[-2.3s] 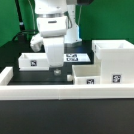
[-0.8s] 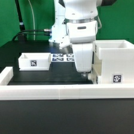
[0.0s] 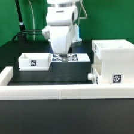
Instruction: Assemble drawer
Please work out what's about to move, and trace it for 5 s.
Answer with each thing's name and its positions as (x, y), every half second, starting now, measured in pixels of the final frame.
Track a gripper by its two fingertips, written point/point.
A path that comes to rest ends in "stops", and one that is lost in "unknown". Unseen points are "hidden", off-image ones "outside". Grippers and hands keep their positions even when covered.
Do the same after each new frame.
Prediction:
white drawer with knob: (35, 62) (35, 62) (35, 62) (35, 62) (35, 62) (35, 62) (35, 62) (35, 62) (36, 62) (37, 62) (42, 58)
gripper: (66, 63)/(69, 55) (51, 54)/(56, 47) (48, 54)/(58, 47) (40, 53)/(56, 50) (40, 53)/(58, 50) (42, 57)/(60, 56) (43, 62)/(61, 61) (41, 63)/(59, 62) (48, 62)/(53, 62) (50, 62)/(51, 62) (56, 57)/(57, 57)

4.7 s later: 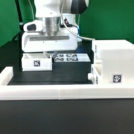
white drawer with knob: (37, 62) (46, 55) (48, 55) (53, 56) (57, 57) (63, 58) (69, 60) (73, 61) (78, 62) (80, 63) (82, 63)
gripper: (50, 62)/(51, 62) (58, 54)/(59, 54) (58, 54)/(59, 54) (58, 53)/(59, 53) (57, 54)/(58, 53) (59, 55)/(59, 54) (63, 57)/(63, 57) (64, 57)/(64, 57) (69, 59)/(69, 59) (71, 60)/(71, 60) (72, 61)/(72, 60)

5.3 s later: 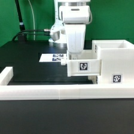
white drawer with knob: (83, 63) (82, 63) (84, 63) (83, 63) (86, 63) (93, 62) (95, 62) stops
gripper: (73, 61)/(73, 60) (73, 61)/(73, 60) (74, 61)/(74, 60) (74, 61)/(74, 61) (76, 61)/(76, 60) (84, 61)/(84, 60) (84, 62)/(83, 58) (83, 52)/(81, 47) (68, 43)/(66, 38) (63, 52)/(61, 45) (59, 62)/(59, 54)

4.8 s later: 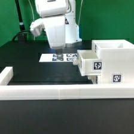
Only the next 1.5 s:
white drawer with knob: (95, 62) (95, 62) (104, 62) (110, 61)
gripper: (59, 59)/(58, 51) (67, 65)/(67, 56) (80, 64)/(81, 55) (86, 65)/(87, 55)

